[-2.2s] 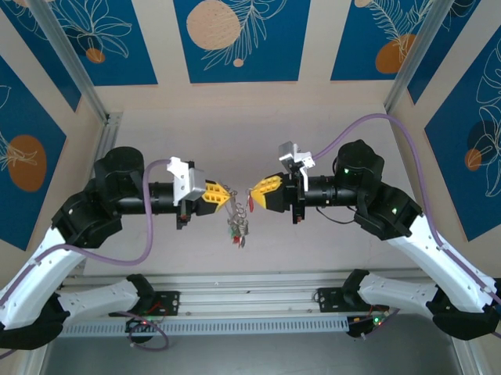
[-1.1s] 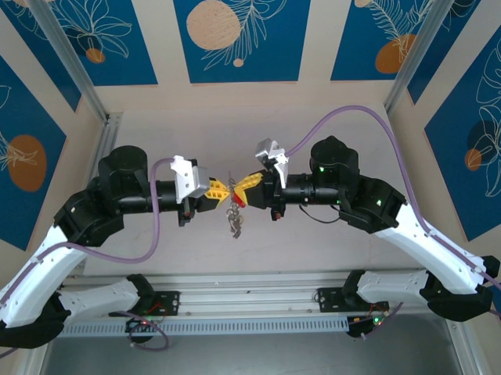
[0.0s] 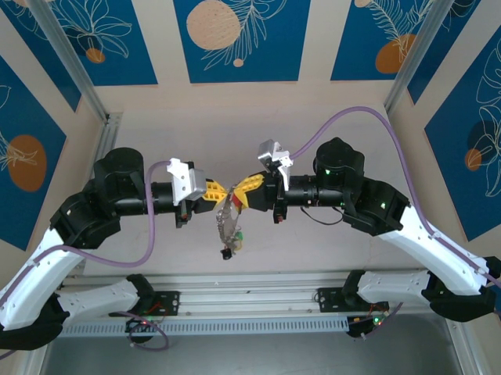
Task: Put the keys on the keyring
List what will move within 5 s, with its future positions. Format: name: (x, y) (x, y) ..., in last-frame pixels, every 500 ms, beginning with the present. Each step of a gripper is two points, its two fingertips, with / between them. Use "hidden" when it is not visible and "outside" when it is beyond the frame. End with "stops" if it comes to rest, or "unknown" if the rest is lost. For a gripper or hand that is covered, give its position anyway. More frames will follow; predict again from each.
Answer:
metal keyring holder with keys: (229, 223) (233, 209) (235, 219) (234, 222) (235, 223) (236, 224) (235, 222) (234, 218) (234, 220) (232, 217) (235, 222)

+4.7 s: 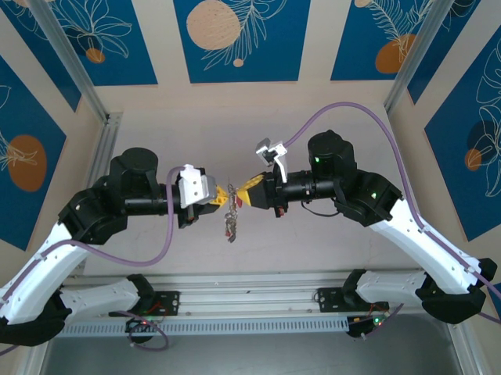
metal keyring holder with keys: (232, 213) (234, 219) (235, 218) (237, 223) (234, 222) (232, 223) (233, 225) (234, 224) (238, 228) (240, 229) (243, 230)
key with red tag: (238, 200) (239, 201) (239, 201) (241, 202) (248, 203) (253, 208) (253, 216) (253, 217) (256, 214) (253, 212) (249, 211)
robot's left gripper: (226, 198)/(226, 199) (227, 198)/(227, 199) (227, 199)/(227, 200) (227, 201)/(227, 202) (226, 204)/(226, 204) (224, 203)/(225, 204) (224, 205)/(225, 205) (224, 205)/(224, 206) (229, 207)/(229, 208) stops
robot's right gripper: (241, 185)/(241, 185) (242, 186)/(242, 186) (243, 185)/(243, 185) (241, 187)/(242, 187) (245, 189)/(245, 189) (262, 187)/(262, 187) (261, 203)/(261, 203) (256, 197)/(256, 197) (258, 200)/(258, 200) (248, 196)/(248, 196) (244, 196)/(244, 196)

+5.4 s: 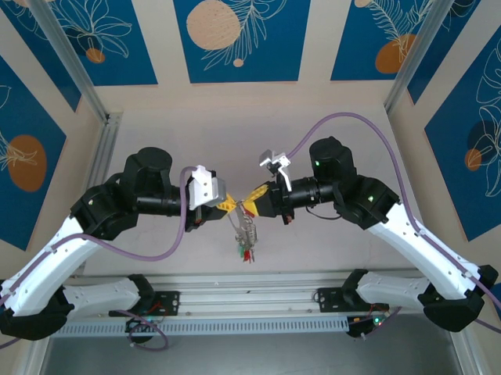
metal keyring holder with keys: (245, 230) (237, 223) (242, 228) (243, 229) (243, 228) (241, 226) (240, 225) (238, 227) (240, 232) stops
robot's right gripper: (247, 196)/(247, 196) (247, 193)/(247, 192) (248, 190)/(248, 190) (254, 191)/(254, 191) (249, 195)/(249, 195) (253, 193)/(253, 193) (253, 202)/(253, 202) (256, 202)/(256, 202) (255, 201)/(255, 201) stops

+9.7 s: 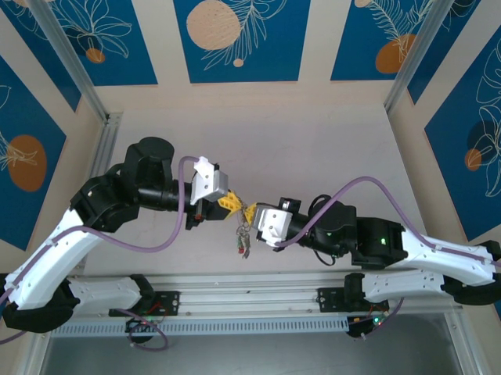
metal keyring holder with keys: (243, 227) (238, 223) (237, 229) (235, 235) (238, 233) (242, 229) (243, 224) (241, 217) (239, 211) stops
key with red tag: (246, 216) (246, 209) (244, 215) (242, 222) (243, 222) (245, 220) (245, 215) (244, 205) (243, 198) stops
robot's left gripper: (239, 208)/(239, 208) (235, 200)/(235, 201) (238, 205)/(238, 206) (232, 210)/(232, 210) (235, 208)/(235, 209) (236, 209)/(236, 209) (237, 208)/(237, 208) (236, 190)/(238, 202) (230, 182)/(233, 193) (229, 186)/(231, 194) (230, 190)/(230, 192)
robot's right gripper: (254, 201)/(254, 201) (255, 208)/(260, 195) (265, 198)/(271, 184) (247, 210)/(248, 198) (247, 209)/(248, 200) (250, 204)/(253, 190) (245, 201)/(245, 199) (247, 194)/(247, 193) (246, 179)/(246, 179) (243, 183)/(243, 182) (243, 183)/(243, 183)

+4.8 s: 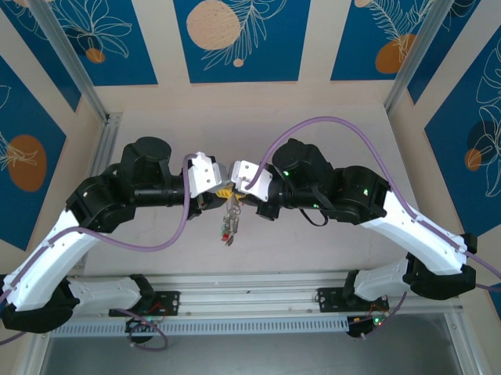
metal keyring holder with keys: (232, 213) (241, 214) (236, 220) (236, 223) (239, 220) (235, 215) (236, 215) (239, 209) (240, 212) (240, 223) (241, 221)
key with red tag: (239, 198) (240, 198) (240, 206) (243, 210) (243, 213) (241, 210) (242, 202) (245, 195) (246, 201) (246, 209) (246, 210)
robot's left gripper: (229, 187)/(230, 193) (231, 193)/(231, 193) (230, 196)/(230, 196) (232, 198)/(232, 198) (233, 197)/(233, 198) (235, 196)/(235, 196) (237, 184)/(237, 185) (237, 177)/(238, 177) (240, 183)/(240, 184) (239, 193)/(239, 193) (241, 194)/(241, 194)
robot's right gripper: (243, 183)/(243, 183) (244, 184)/(245, 182) (256, 189)/(261, 175) (254, 199)/(256, 187) (244, 200)/(246, 190) (245, 192)/(245, 191) (246, 189)/(246, 188) (243, 188)/(246, 180) (263, 191)/(268, 179) (252, 192)/(254, 182) (250, 196)/(251, 186)

